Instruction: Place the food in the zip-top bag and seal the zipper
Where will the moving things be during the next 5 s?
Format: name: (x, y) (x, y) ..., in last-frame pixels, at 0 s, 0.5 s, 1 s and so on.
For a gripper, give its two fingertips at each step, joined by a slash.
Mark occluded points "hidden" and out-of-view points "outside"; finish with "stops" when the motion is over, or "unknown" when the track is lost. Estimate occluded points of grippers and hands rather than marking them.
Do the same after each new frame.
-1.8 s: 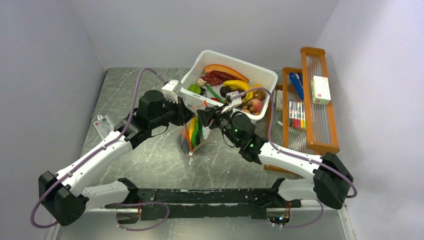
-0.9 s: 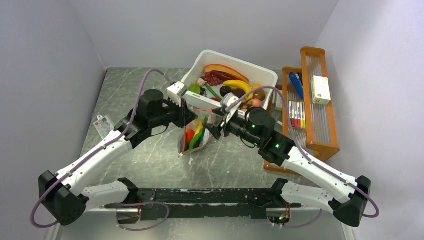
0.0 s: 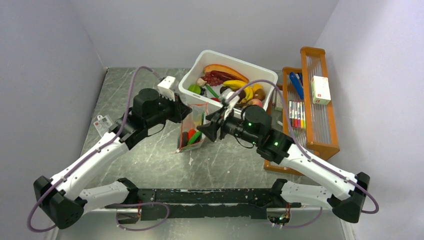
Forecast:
clear zip-top bag with orange zipper: (193, 129) (185, 125) (178, 121) (174, 121) (173, 121) (174, 124) (175, 126) stops
robot's left gripper: (190, 108)/(192, 109) (175, 99)/(176, 99) (167, 103)/(168, 102) (163, 105)/(164, 104) (162, 105)/(163, 105) (165, 106)/(166, 106) (165, 112)/(166, 112) (165, 115)/(166, 115) stops
robot's right gripper: (197, 127)/(205, 118) (193, 148)/(201, 140) (177, 146)/(186, 139) (181, 139)/(183, 138) (179, 137)/(185, 133) (213, 88)/(220, 86) (236, 84)/(243, 83) (230, 85)/(239, 82) (232, 92)/(242, 88) stops

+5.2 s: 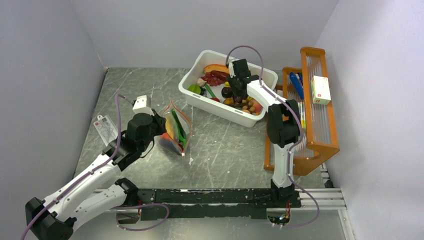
clear zip-top bag with orange zipper: (176, 129) (175, 129) (174, 130) (174, 130) (173, 130) (172, 131) (171, 131) (170, 132) (168, 132) stops
small dark round plum: (227, 92) (226, 91) (223, 91) (220, 90) stops
robot's right gripper: (236, 91)/(242, 88) (237, 90)/(245, 85) (236, 99)/(244, 93) (240, 91)/(243, 89) (230, 93)/(239, 85) (228, 94)/(235, 86) (226, 92)/(232, 86) (230, 87)/(236, 82) (228, 96)/(236, 88) stops

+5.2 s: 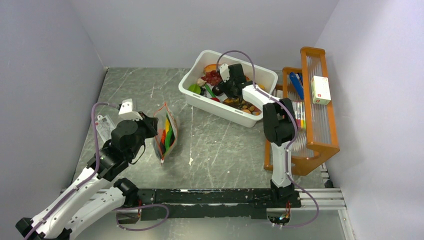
clear zip-top bag with orange zipper: (165, 133) (163, 133) (169, 132) (181, 126) (181, 128) (182, 129) (182, 129) (182, 129) stops
dark red apple: hidden hidden hidden (225, 88) (202, 109) (189, 119) (189, 122) (186, 125) (181, 125) (177, 124) (173, 126)
robot's left gripper: (155, 118)/(156, 117) (155, 118)/(157, 117) (166, 116)/(167, 116) (174, 109)/(175, 108) (178, 109)/(179, 109) (177, 109)/(178, 109) (176, 111)/(177, 110) (175, 111)/(177, 110) (174, 111)/(175, 110) (171, 106)/(172, 106) (171, 102)/(172, 101)
robot's right gripper: (229, 92)/(237, 86) (229, 84)/(238, 78) (234, 78)/(244, 75) (225, 88)/(235, 84) (203, 106)/(210, 104) (191, 114)/(198, 113) (190, 116)/(198, 117) (185, 117)/(195, 118) (189, 121)/(198, 120) (186, 146)/(196, 142) (182, 149)/(192, 144)

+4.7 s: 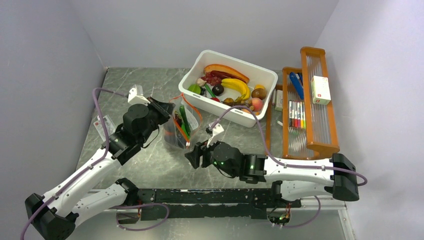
clear zip-top bag with orange zipper: (181, 124) (179, 127) (178, 130) (181, 130) (179, 133) (181, 134) (182, 136) (180, 138) (178, 140) (179, 141) (183, 142)
dark red apple: (176, 123) (172, 128) (169, 133) (172, 136) hidden hidden hidden hidden (176, 144) (177, 145) (179, 147)
robot's left gripper: (172, 104)/(173, 103) (169, 101)/(170, 100) (162, 105)/(168, 100) (178, 114)/(186, 128) (189, 123)/(188, 144) (196, 129)/(195, 138) (197, 134)/(196, 139) (197, 135)/(196, 137) (197, 133)/(197, 136) (197, 134)/(196, 136) (194, 135)/(193, 137)
robot's right gripper: (186, 153)/(196, 148) (184, 146)/(188, 144) (192, 145)/(192, 145) (194, 139)/(195, 139) (196, 137)/(196, 136) (196, 140)/(196, 139) (195, 140)/(195, 139) (196, 144)/(196, 135) (192, 140)/(193, 133) (191, 136)/(191, 135) (195, 134)/(195, 134)

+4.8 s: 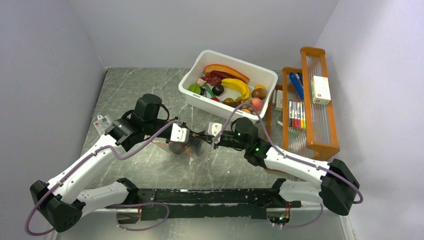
clear zip-top bag with orange zipper: (180, 142) (185, 143) (184, 143) (184, 143) (188, 144) (189, 145) (188, 142) (190, 143) (193, 145) (195, 146) (191, 149)
dark red apple: (177, 146) (181, 148) (180, 147) (180, 147) (183, 149) (185, 149) (183, 147) (185, 148) (190, 151) (196, 155) (186, 155)
robot's left gripper: (195, 134)/(195, 136) (193, 134)/(193, 136) (194, 133)/(194, 136) (195, 132)/(195, 137) (194, 133)/(194, 135) (192, 131)/(192, 133) (195, 125)/(195, 128) (193, 131)/(193, 133) stops
robot's right gripper: (193, 134)/(193, 134) (196, 135)/(196, 134) (192, 133)/(192, 133) (191, 135)/(191, 134) (195, 135)/(195, 135) (196, 134)/(196, 134) (193, 129)/(193, 128) (198, 130)/(198, 130) (205, 130)/(205, 129) (209, 129)/(211, 123) (202, 136)/(204, 120)

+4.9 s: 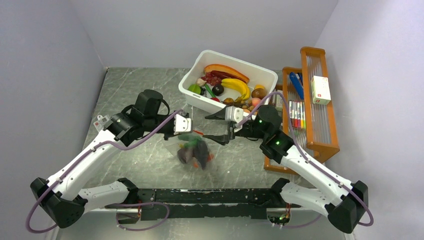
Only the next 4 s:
clear zip-top bag with orange zipper: (191, 149) (192, 149) (192, 147) (197, 145) (204, 139) (212, 133) (210, 131) (197, 132) (181, 134)
dark red apple: (185, 154) (187, 155) (191, 153) (193, 154) (197, 149) (206, 143) (204, 142) hidden hidden
robot's left gripper: (190, 130)/(190, 132) (192, 130)/(192, 132) (192, 129)/(192, 131) (189, 131)/(189, 134) (183, 132)/(184, 134) (182, 132)/(183, 134) (178, 133)/(179, 135) (153, 95)/(154, 97) (163, 142)/(163, 143)
robot's right gripper: (203, 135)/(204, 118) (194, 137)/(196, 122) (192, 129)/(192, 128) (199, 127)/(199, 126) (212, 118)/(213, 117) (228, 106)/(229, 106) (224, 108)/(225, 108) (195, 75)/(195, 75) (190, 117)/(190, 117)

